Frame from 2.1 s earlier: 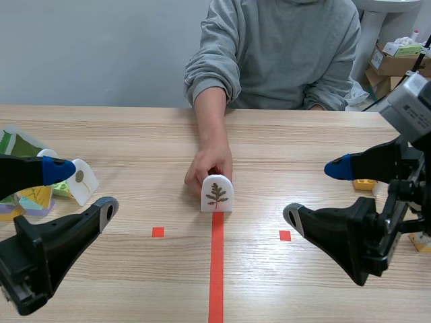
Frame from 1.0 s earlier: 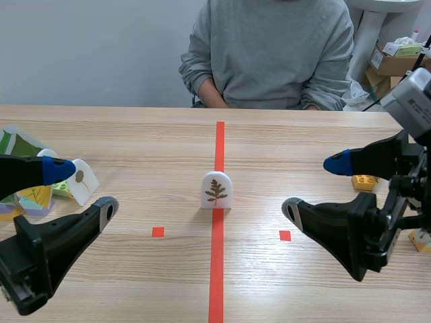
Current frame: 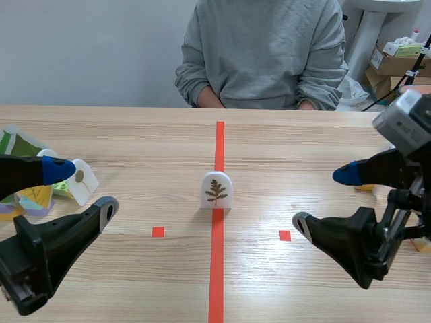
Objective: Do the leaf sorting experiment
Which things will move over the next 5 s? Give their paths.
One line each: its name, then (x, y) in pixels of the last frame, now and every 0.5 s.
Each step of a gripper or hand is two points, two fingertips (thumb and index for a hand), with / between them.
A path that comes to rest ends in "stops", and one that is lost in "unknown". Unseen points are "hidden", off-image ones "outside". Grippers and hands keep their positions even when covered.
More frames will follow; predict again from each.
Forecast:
short white card with lobed leaf: (217, 190) (217, 190) (217, 190) (217, 190) (217, 190) (217, 190) (217, 191) (225, 193) (255, 182) (287, 178) (322, 187)
white card with fern leaf: hidden hidden hidden hidden (240, 106) (240, 104) hidden (230, 110) hidden hidden hidden
hand on the right: outside outside outside outside (255, 100)/(254, 108) (254, 102)/(255, 110) (254, 105)/(256, 112) (246, 106)/(249, 112) (251, 107)/(255, 113) (255, 108)/(260, 113) (255, 108)/(260, 113)
robot's right gripper: (290, 215)/(329, 175) (297, 185)/(333, 156) (252, 186)/(283, 153) (219, 191)/(250, 160) (195, 195)/(227, 165) (194, 191)/(217, 169) (201, 182)/(209, 175) (204, 186)/(206, 184) (234, 170)/(237, 169) (303, 166)/(306, 165) (359, 180)/(362, 180)

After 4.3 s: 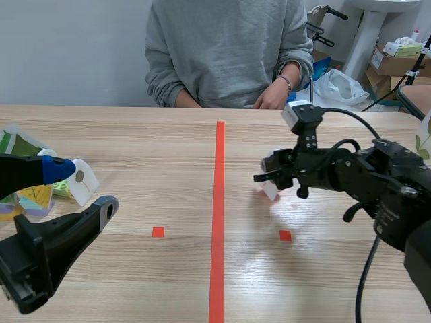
short white card with lobed leaf: (273, 175) (308, 183) (342, 192) (370, 198) stops
white card with fern leaf: hidden hidden hidden hidden hidden hidden (243, 104) (234, 108) (221, 165) (220, 187) (221, 191)
hand on the right: (255, 108)/(259, 113) (255, 108)/(260, 113) (256, 108)/(261, 114) (256, 108)/(261, 114) (256, 108)/(261, 114) (255, 108)/(261, 114) (257, 103)/(261, 109) (245, 108)/(247, 118) (225, 162)/(235, 169) (221, 182)/(234, 188) (221, 185)/(235, 191)
robot's right gripper: (268, 159)/(271, 159) (341, 175)/(344, 175) (371, 181)/(374, 182) (359, 179)/(385, 181) (346, 162)/(379, 162) (330, 151)/(361, 139) (342, 143)/(378, 123) (330, 200)/(362, 177) (339, 210)/(374, 177) (338, 207)/(373, 175) (338, 204)/(373, 173)

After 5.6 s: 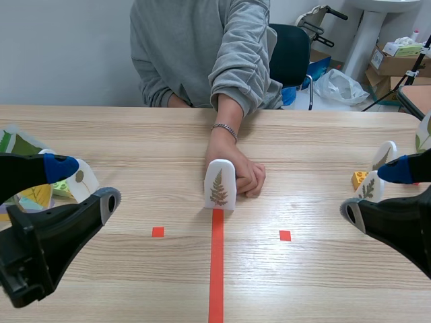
hand on the left: outside outside (253, 91)/(250, 104) (230, 70)/(234, 77) outside outside outside outside outside outside outside
hand on the right: (221, 180)/(234, 186) (201, 29)/(194, 29) (255, 110)/(256, 116) outside outside outside outside outside outside outside outside
robot's right gripper: (338, 204)/(373, 173) (338, 204)/(373, 173) (338, 204)/(373, 173) (338, 204)/(373, 173) (344, 183)/(382, 151) (307, 186)/(336, 156) (249, 185)/(275, 157) (208, 198)/(233, 169) (202, 199)/(227, 173) (205, 189)/(219, 175) (212, 181)/(214, 179)

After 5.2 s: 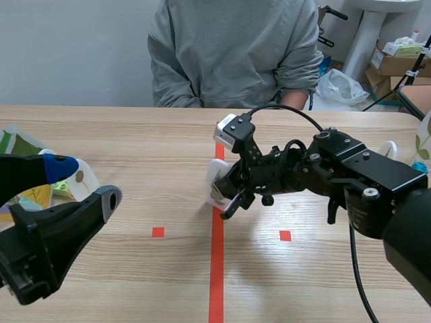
short white card with lobed leaf: hidden hidden hidden (380, 201) (390, 202) (400, 204) (406, 205) (406, 205) (406, 205) hidden hidden
white card with fern leaf: (221, 185) (274, 188) (328, 190) (367, 194) (384, 200) (402, 205) (412, 209) (413, 211) stops
hand on the right: outside outside outside outside outside outside outside outside (267, 109)/(271, 116) (264, 91)/(266, 92) (260, 68)/(259, 63)
robot's right gripper: (213, 181)/(215, 179) (242, 163)/(245, 162) (315, 167)/(317, 167) (374, 183)/(377, 183) (414, 196)/(417, 196) (404, 195)/(429, 195) (388, 195)/(430, 194) (401, 174)/outside (382, 158)/(424, 137) (296, 206)/(333, 167) (296, 200)/(333, 162)

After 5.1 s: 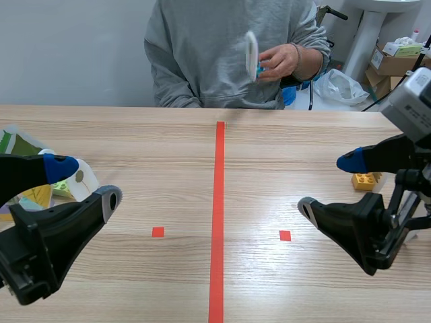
tall white card with narrow leaf: (253, 57) (242, 102) (230, 147) (221, 182) stops
hand on the right: (259, 63)/(258, 57) (240, 112)/(249, 105) (220, 161)/(239, 152) (203, 200)/(233, 190) (216, 99)/(223, 105) outside outside outside outside (212, 96)/(214, 101) (168, 83)/(166, 86)
robot's left gripper: (78, 166)/(114, 187) (78, 166)/(114, 187) (78, 166)/(114, 187) (78, 166)/(114, 187) (78, 166)/(114, 187) (78, 166)/(114, 187) (78, 167)/(114, 188) (76, 168)/(109, 187) (114, 179)/(141, 198) (159, 172)/(183, 189) (197, 178)/(222, 194)
robot's right gripper: (296, 200)/(333, 162) (296, 200)/(333, 162) (296, 200)/(333, 162) (295, 199)/(332, 161) (295, 199)/(332, 161) (295, 198)/(332, 161) (295, 198)/(332, 161) (297, 203)/(333, 166) (354, 187)/(395, 159) stops

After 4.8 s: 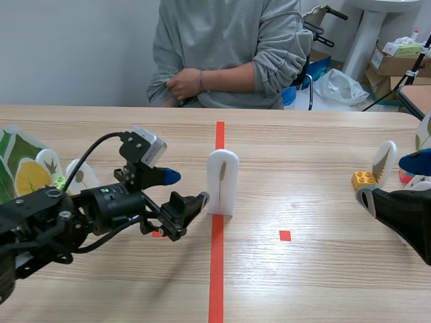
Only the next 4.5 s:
tall white card with narrow leaf: (222, 182) (222, 182) (223, 183) (224, 186) (223, 186) (168, 171) (115, 163) (85, 163) (75, 164) (71, 163)
card with broad yellow leaf: (34, 186) (34, 186) (34, 186) (34, 186) (34, 186) (34, 186) (31, 186) (24, 186) (14, 186) (9, 185)
hand on the right: (168, 83)/(166, 86) outside outside (151, 87)/(150, 91) (171, 88)/(168, 96) (171, 98)/(171, 105) outside outside outside outside
robot's left gripper: (181, 178)/(205, 193) (208, 180)/(233, 195) (221, 185)/(245, 202) (230, 190)/(233, 192) (232, 189)/(233, 190) (178, 168)/(178, 168) (112, 163)/(113, 163) (91, 172)/(91, 173) (80, 167)/(81, 167) (68, 166)/(92, 169)

